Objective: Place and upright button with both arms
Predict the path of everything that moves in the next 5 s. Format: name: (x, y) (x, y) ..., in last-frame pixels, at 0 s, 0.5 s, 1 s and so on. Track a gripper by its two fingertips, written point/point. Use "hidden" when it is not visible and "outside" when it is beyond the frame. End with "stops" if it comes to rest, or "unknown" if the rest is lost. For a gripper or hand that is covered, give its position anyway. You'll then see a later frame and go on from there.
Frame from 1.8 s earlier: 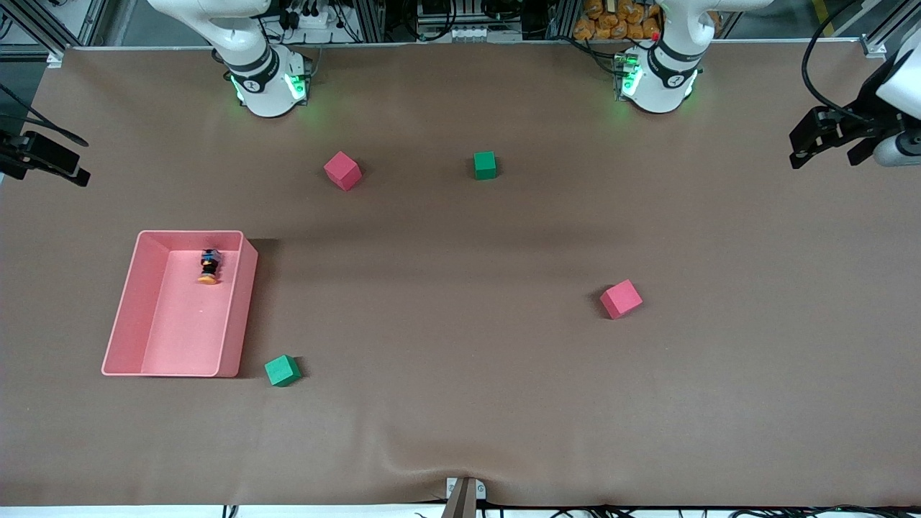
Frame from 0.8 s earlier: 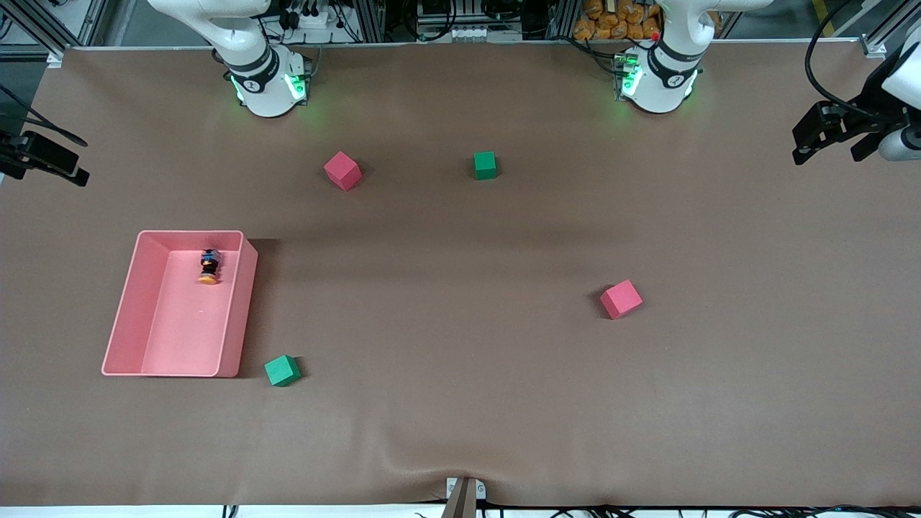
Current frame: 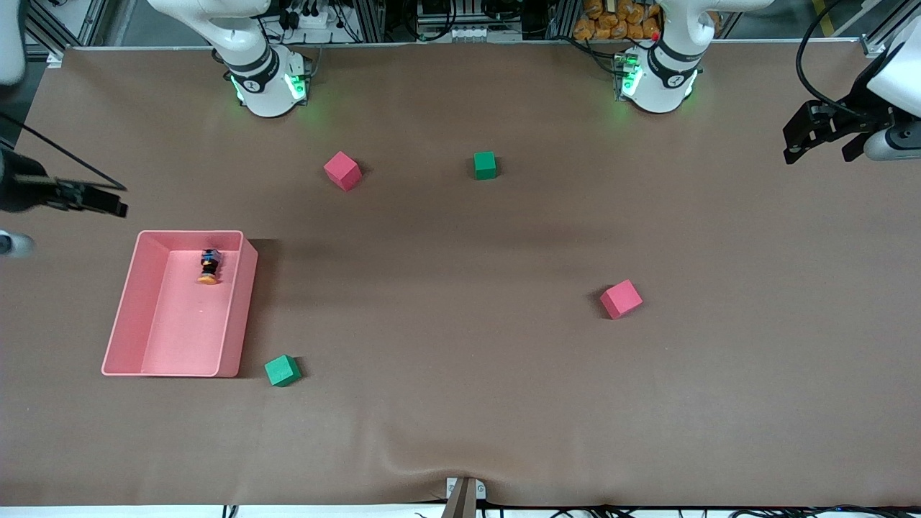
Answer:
black push button with orange cap: (209, 266) (209, 266) (209, 266) (209, 266) (209, 266) (208, 267) (205, 269) (203, 272) (177, 284) (248, 277) (371, 258)
robot's left gripper: (789, 159)/(843, 156) (782, 158)/(836, 156) (777, 158)/(832, 156) (777, 158)/(832, 156) (776, 160)/(830, 158) (776, 165)/(830, 163) (768, 180)/(820, 178) (693, 239)/(739, 237) (641, 274)/(683, 272) (629, 274)/(670, 273) (606, 277)/(643, 276)
robot's right gripper: (71, 204)/(123, 211) (122, 224)/(168, 230) (165, 241)/(205, 245) (181, 248)/(217, 249) (187, 256)/(223, 256) (193, 260)/(228, 259) (199, 263)/(225, 262) (199, 269)/(212, 269) (171, 285)/(186, 284) (189, 301)/(205, 296) (362, 287)/(377, 279)

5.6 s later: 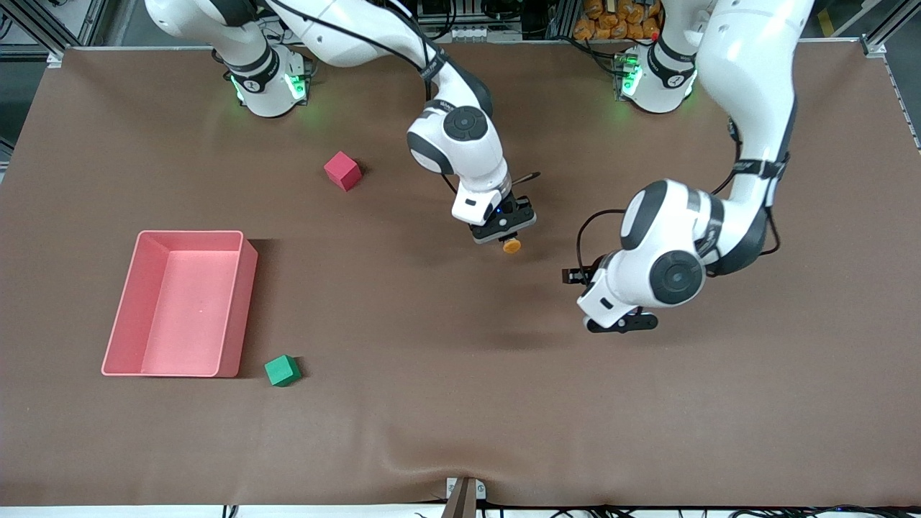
black push button with orange cap: (509, 237) (496, 268) (492, 278) (492, 279) (492, 279) hidden hidden hidden hidden hidden hidden
robot's left gripper: (571, 276)/(604, 274) (567, 277)/(599, 275) (571, 279)/(603, 275) (524, 274)/(553, 266) (491, 265)/(516, 258) (471, 268)/(494, 261) (471, 267)/(492, 260) (475, 267)/(494, 262) (480, 269)/(497, 265) (482, 269)/(494, 265) (472, 277)/(485, 273)
robot's right gripper: (500, 239)/(513, 234) (486, 264)/(499, 259) (470, 270)/(506, 258) (388, 286)/(433, 280) (236, 250)/(291, 251) (97, 183)/(159, 186) (13, 172)/(78, 176) (24, 167)/(81, 175) (31, 159)/(89, 168) (4, 166)/(65, 174) (5, 173)/(66, 181)

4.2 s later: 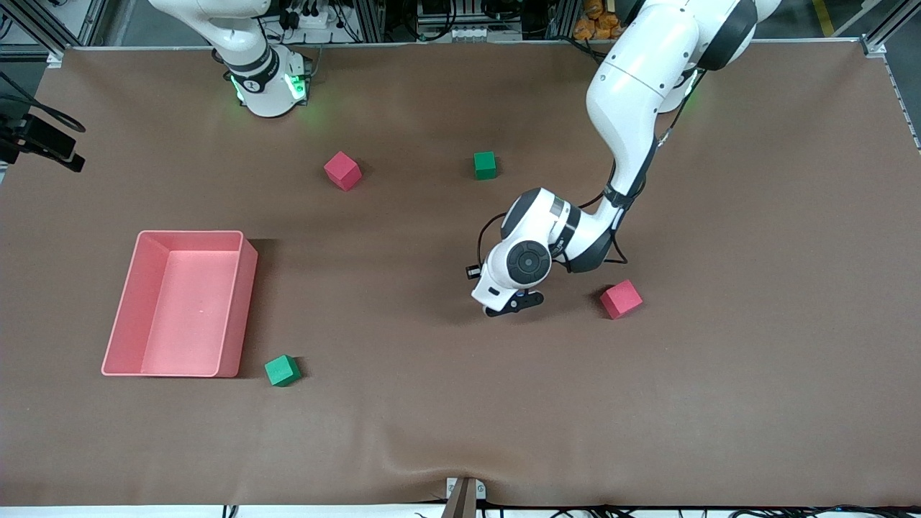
black push button with orange cap: hidden hidden hidden (454, 269) (444, 267) (434, 265) stops
robot's left gripper: (482, 269)/(495, 265) (487, 277)/(500, 274) (462, 271)/(476, 268) (442, 261)/(456, 257) (418, 252)/(432, 248) (425, 269)/(438, 266) (427, 274)/(440, 272) (429, 275)/(445, 272) (404, 259)/(440, 250) (381, 215)/(425, 201) (512, 234)/(561, 209)
robot's right gripper: (18, 158)/(79, 166) (2, 170)/(63, 178) (8, 173)/(68, 181) (9, 171)/(68, 179) (10, 168)/(70, 176) (10, 168)/(69, 176) (13, 164)/(72, 173) (11, 164)/(70, 172) stops

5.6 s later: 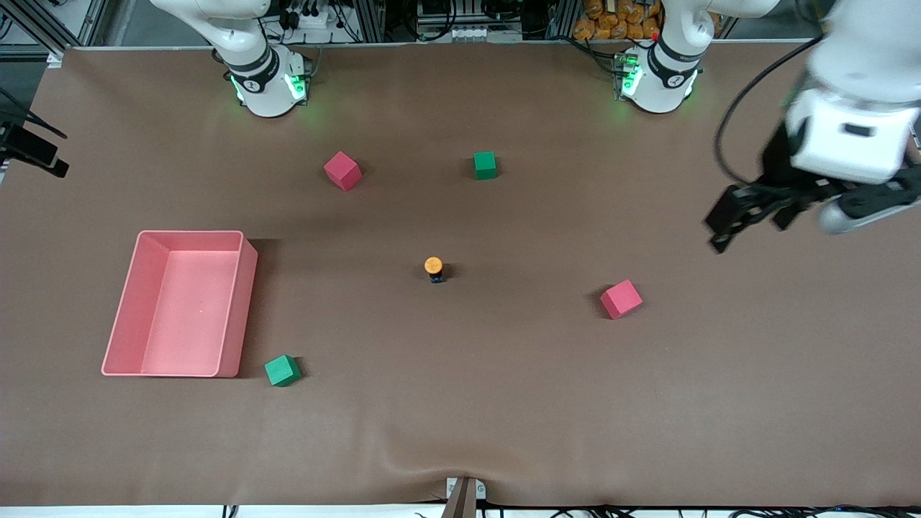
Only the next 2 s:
robot's left gripper: (714, 249)/(771, 227) (791, 176)/(859, 167) (818, 128)/(888, 124) (795, 117)/(864, 115) (809, 115)/(877, 111)
robot's right gripper: (4, 162)/(63, 171) (7, 163)/(66, 171) (15, 162)/(74, 169) (39, 161)/(99, 166) (40, 161)/(100, 165)

